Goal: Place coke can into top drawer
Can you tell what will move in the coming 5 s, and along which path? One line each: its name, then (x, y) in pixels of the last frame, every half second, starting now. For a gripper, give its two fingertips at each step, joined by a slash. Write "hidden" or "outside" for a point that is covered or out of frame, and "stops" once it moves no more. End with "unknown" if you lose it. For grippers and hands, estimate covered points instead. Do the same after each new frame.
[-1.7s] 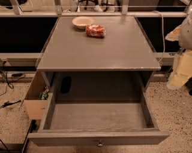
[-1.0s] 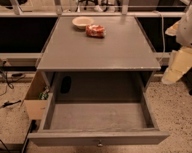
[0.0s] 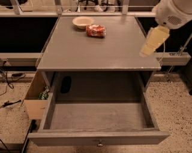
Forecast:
robot gripper with yellow fingers: (143, 55)/(144, 48) (135, 51)/(137, 44) (128, 47)/(130, 40) (118, 43)/(120, 36) (103, 41)/(106, 33) (94, 39)/(97, 31) (91, 39)/(93, 30) (91, 39)/(93, 30) (91, 39)/(93, 29) (91, 39)/(93, 29) (91, 38)/(93, 28)

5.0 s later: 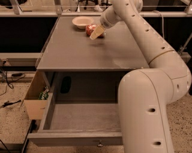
red coke can: (96, 31) (96, 31) (96, 31) (96, 31) (95, 31) (95, 31) (96, 30) (100, 27) (107, 19) (112, 13) (112, 11)
robot gripper with yellow fingers: (91, 38)/(93, 28) (91, 38)/(93, 27) (91, 39)/(92, 27) (91, 38)/(92, 27) (92, 35)/(93, 26) (93, 33)/(94, 26) (94, 31)/(96, 25) (98, 28)/(100, 22) (104, 21)/(108, 14) (109, 16)/(113, 7) (109, 13)/(113, 4)

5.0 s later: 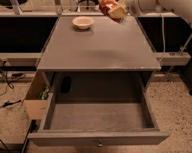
red coke can: (112, 11) (114, 15) (118, 23) (123, 31) (127, 38) (126, 39) (124, 45) (124, 54) (125, 64) (124, 74) (122, 83)
robot gripper with yellow fingers: (109, 13)/(113, 4) (111, 19)/(115, 9) (116, 27)/(121, 16) (122, 35)/(127, 24) (125, 42)/(131, 30) (124, 43)/(130, 31) (123, 50)/(129, 37) (124, 59)/(129, 45) (125, 69)/(128, 55) (124, 80)/(127, 65) (122, 89)/(124, 74)

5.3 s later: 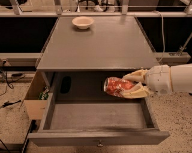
red coke can: (120, 88) (118, 97) (117, 99) (115, 102) (112, 103) (112, 105) (112, 107) (112, 110) (112, 112) (110, 110) (109, 109)
robot gripper with yellow fingers: (121, 94)/(122, 79) (118, 103)/(119, 88) (118, 105)/(119, 90) (116, 107)/(116, 92) (113, 109)/(113, 95) (112, 110)/(112, 96) (113, 113)/(112, 99) (113, 115)/(112, 102) (113, 117)/(112, 104) (110, 114)/(110, 102) (109, 114)/(109, 101)

